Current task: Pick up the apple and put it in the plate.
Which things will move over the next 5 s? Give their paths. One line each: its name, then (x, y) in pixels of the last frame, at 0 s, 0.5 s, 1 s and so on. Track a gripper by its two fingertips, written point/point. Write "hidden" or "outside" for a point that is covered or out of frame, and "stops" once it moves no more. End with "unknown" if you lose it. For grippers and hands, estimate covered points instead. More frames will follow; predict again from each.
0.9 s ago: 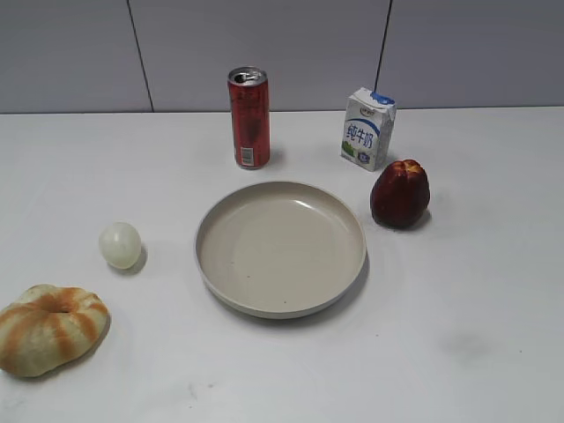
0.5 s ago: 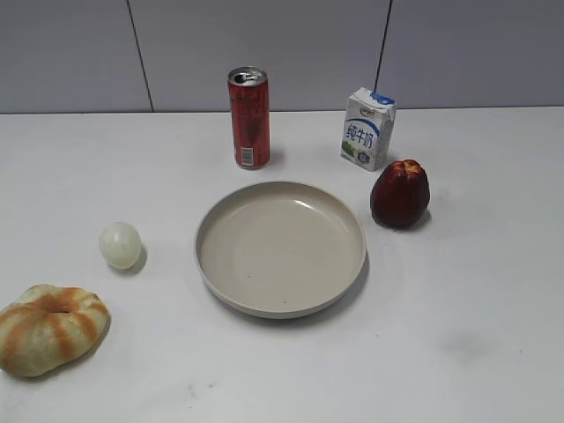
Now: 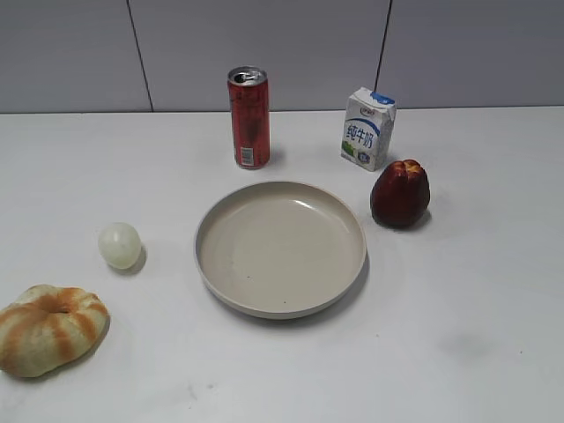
dark red apple: (400, 194) (400, 194) (400, 194) (400, 194) (400, 194) (409, 184) (327, 189) (278, 210) (283, 231) stops
robot's right gripper: outside outside (463, 118)/(521, 119) (394, 124)/(440, 129) (379, 181)/(421, 184) (384, 175)/(424, 176) (279, 163)/(323, 156) (251, 218)/(293, 209) (253, 221)/(303, 210) (381, 93)/(429, 95) (478, 109)/(529, 116)

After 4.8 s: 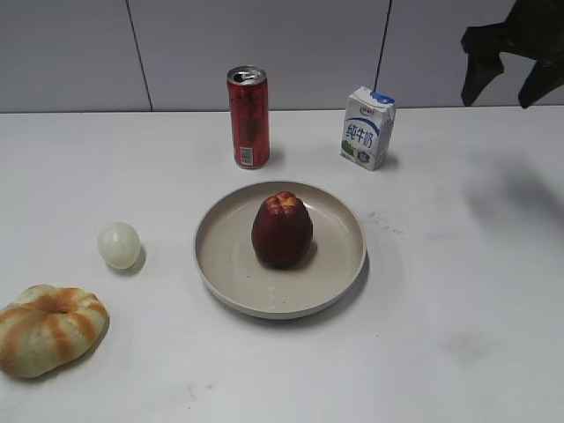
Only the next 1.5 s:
robot's right gripper: (460, 92)/(509, 99) (538, 180)/outside outside outside

